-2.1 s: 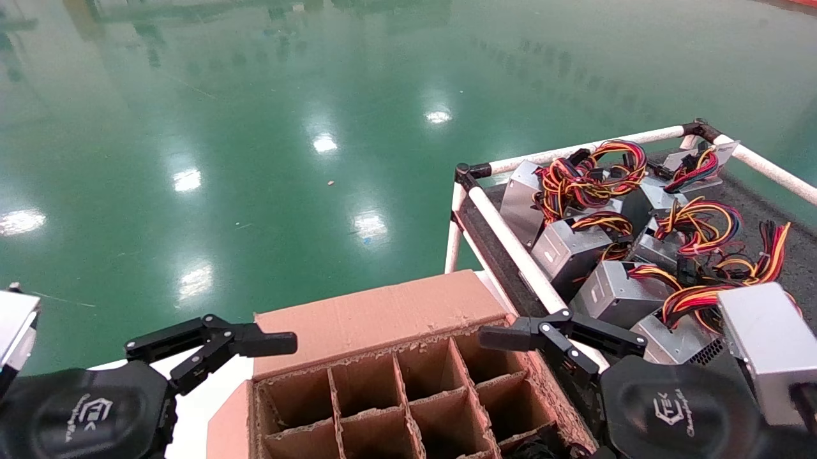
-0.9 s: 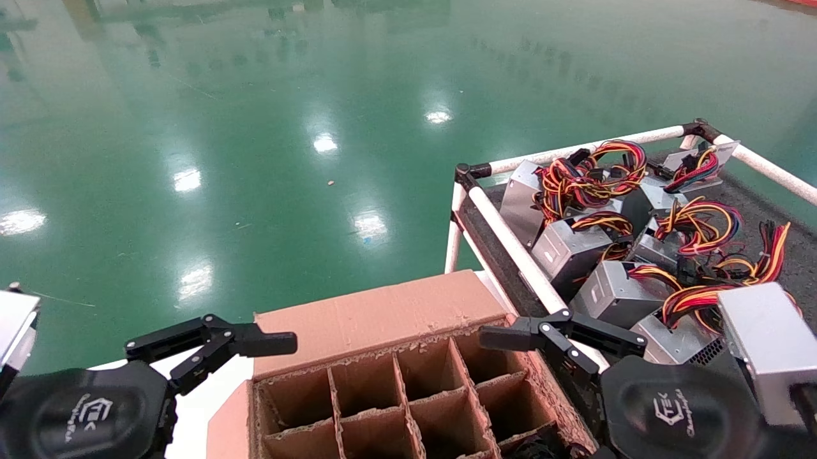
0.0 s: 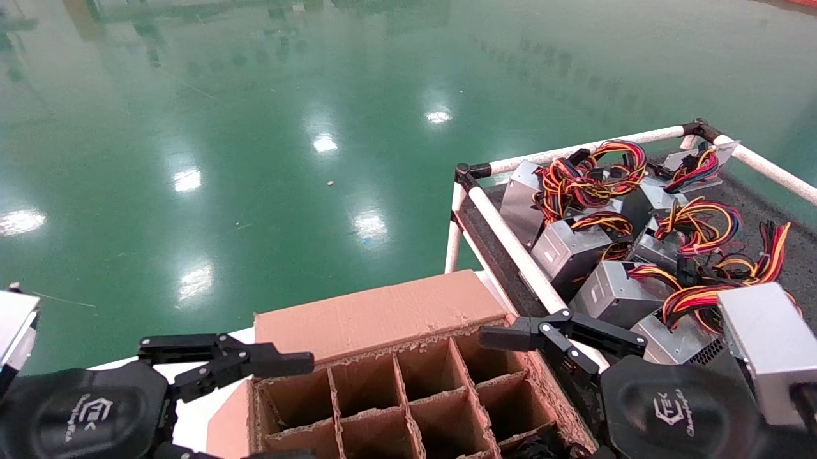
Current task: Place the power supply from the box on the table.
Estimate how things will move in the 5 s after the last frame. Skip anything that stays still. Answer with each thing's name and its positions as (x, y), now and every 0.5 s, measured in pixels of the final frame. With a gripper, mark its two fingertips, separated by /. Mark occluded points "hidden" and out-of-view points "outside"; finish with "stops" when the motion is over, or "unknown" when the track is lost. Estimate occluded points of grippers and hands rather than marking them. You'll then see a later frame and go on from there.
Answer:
robot's left gripper: (239, 455)/(247, 374) (250, 426)/(253, 395) (253, 414)/(253, 406) (252, 418)/(253, 402) (245, 443)/(250, 382) outside/(239, 363) outside/(234, 357) stops
robot's right gripper: outside/(479, 370) outside/(479, 370) outside/(480, 374) outside/(482, 433) outside outside outside outside outside outside outside

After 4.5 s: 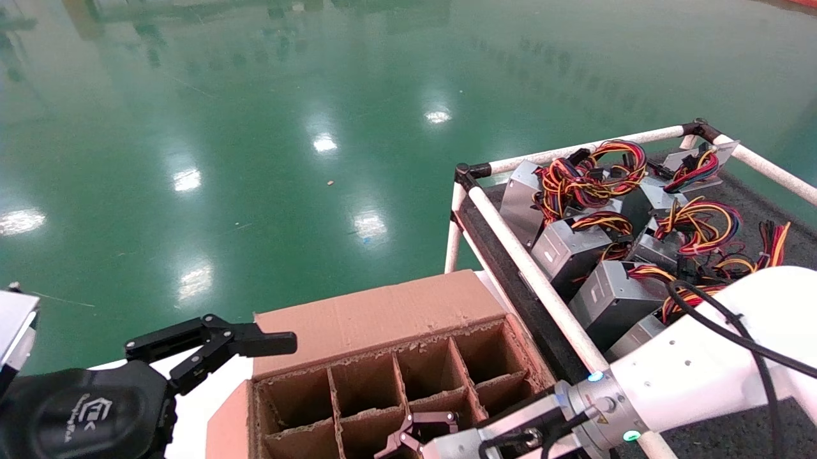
grey power supply with coloured cables: hidden hidden hidden hidden hidden (380, 433) (424, 288) (679, 148) (768, 98) (814, 159) (776, 190)
robot's right gripper: outside outside outside outside outside (379, 367)/(380, 361) (507, 166)/(508, 161) outside outside outside outside

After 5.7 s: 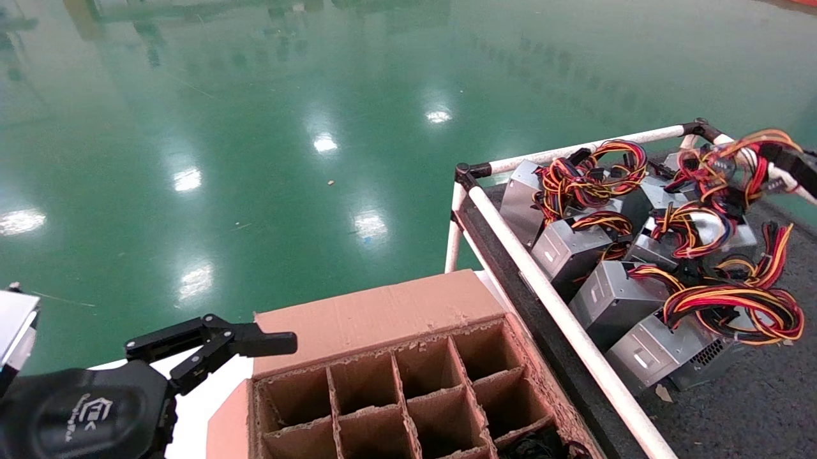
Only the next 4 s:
grey power supply with coloured cables: (721, 233) (728, 238) (728, 235) (734, 236) (743, 233) (737, 230) (733, 228) stops
robot's right gripper: (769, 157)/(772, 156) (778, 161)/(781, 160) (782, 152)/(785, 151) (789, 175)/(792, 175) (796, 182)/(802, 182) (790, 182)/(811, 182) (795, 167)/outside (749, 141)/(805, 137) (669, 146)/(714, 135)

